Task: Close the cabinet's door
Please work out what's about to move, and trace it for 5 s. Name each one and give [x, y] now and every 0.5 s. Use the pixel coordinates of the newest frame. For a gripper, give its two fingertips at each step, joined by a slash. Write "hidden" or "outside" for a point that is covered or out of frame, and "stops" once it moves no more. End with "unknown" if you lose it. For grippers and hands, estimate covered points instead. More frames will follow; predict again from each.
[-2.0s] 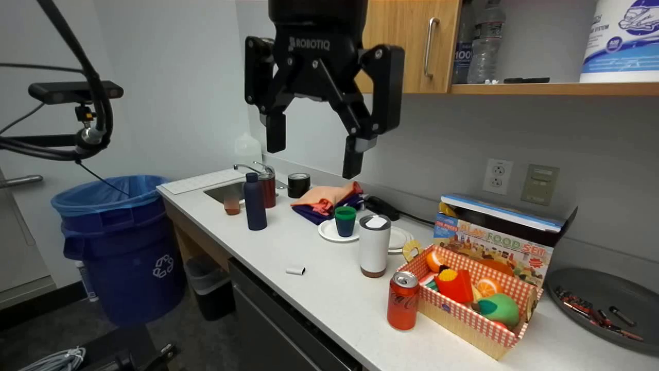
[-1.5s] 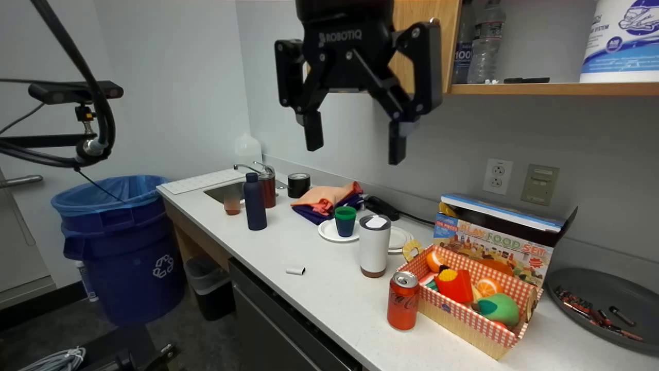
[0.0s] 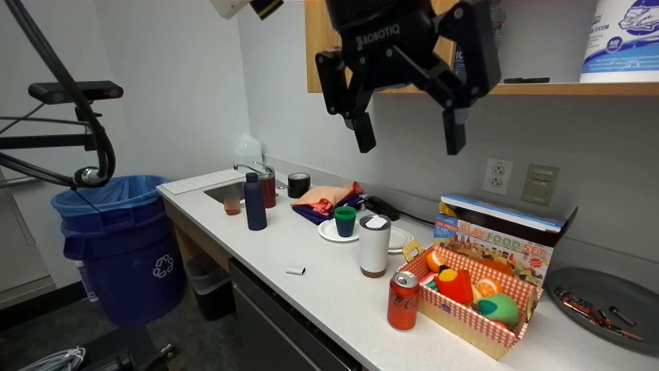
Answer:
wooden cabinet door with metal handle: hidden hidden hidden hidden hidden hidden hidden hidden hidden [588, 56] [571, 53]
black Robotiq gripper: [369, 149]/[454, 153] [377, 133]/[472, 127] [434, 74]/[548, 42] outside outside outside outside outside outside outside outside

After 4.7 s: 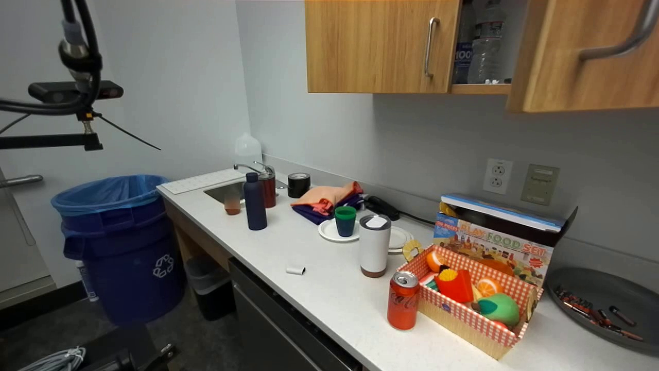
wooden cabinet door with metal handle: [588, 56] [557, 51] [546, 50] [544, 49] [544, 49] [550, 47] [555, 47] stops
black Robotiq gripper: outside outside outside outside outside outside outside outside [393, 14]/[448, 1] [381, 12]/[435, 0] [380, 11]/[435, 0]

